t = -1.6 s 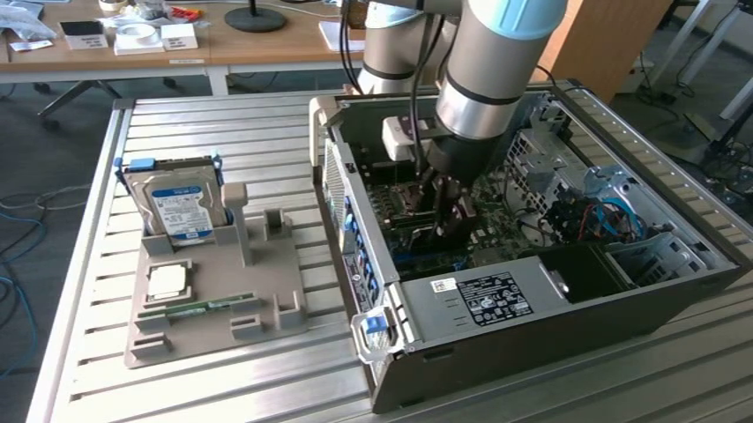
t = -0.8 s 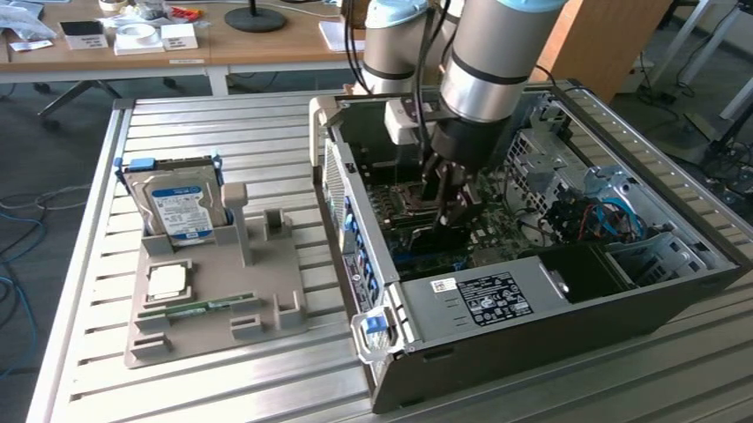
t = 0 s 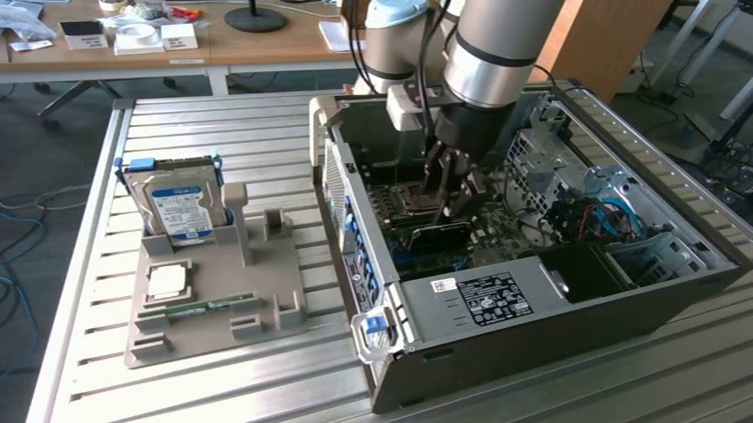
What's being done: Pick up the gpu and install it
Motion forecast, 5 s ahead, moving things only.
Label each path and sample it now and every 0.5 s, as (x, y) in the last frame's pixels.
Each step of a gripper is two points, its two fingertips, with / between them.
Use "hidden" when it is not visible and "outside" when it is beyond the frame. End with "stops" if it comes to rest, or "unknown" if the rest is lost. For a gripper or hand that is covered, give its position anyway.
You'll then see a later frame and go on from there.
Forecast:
black two-finger gripper: (435, 223)/(422, 194) (436, 222)/(423, 193) (437, 220)/(424, 192) (437, 219)/(424, 191) (438, 219)/(425, 190) (436, 217)/(426, 193) (432, 212)/(429, 200) stops

